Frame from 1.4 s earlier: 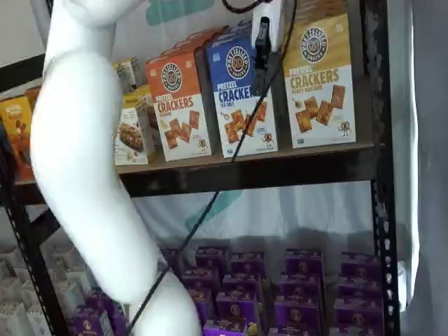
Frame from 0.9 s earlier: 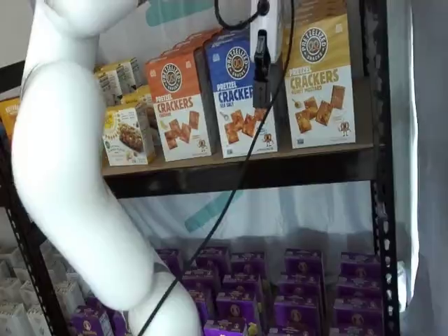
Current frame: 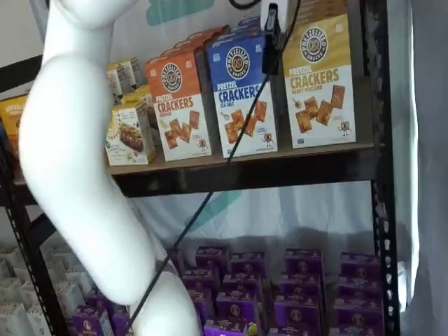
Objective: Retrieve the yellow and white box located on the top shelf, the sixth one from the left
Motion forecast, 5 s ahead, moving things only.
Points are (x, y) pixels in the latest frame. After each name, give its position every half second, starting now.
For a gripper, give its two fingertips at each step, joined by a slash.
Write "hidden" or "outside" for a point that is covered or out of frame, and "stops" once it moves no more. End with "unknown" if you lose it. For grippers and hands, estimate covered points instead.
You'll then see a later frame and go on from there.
gripper: (270, 72)/(278, 44) (269, 49)/(278, 21) (270, 39)/(280, 7) (279, 34)/(287, 0) (286, 37)/(293, 5) (293, 42)/(298, 12) (298, 45)/(302, 16) (300, 45)/(303, 17) (302, 48)/(304, 21) (302, 47)/(303, 26) (303, 49)/(304, 30)

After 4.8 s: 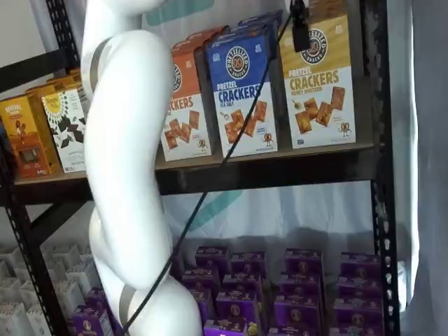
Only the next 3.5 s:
yellow and white pretzel cracker box: (318, 83) (318, 84) (318, 84) (318, 84) (315, 84) (313, 86) (310, 94) (307, 104)
gripper: (302, 47)/(304, 27) (303, 51)/(305, 32) (304, 52)/(305, 34) (304, 51)/(305, 36) (301, 50)/(303, 36) (298, 48)/(300, 34) (296, 57)/(298, 43) (290, 71)/(293, 56)

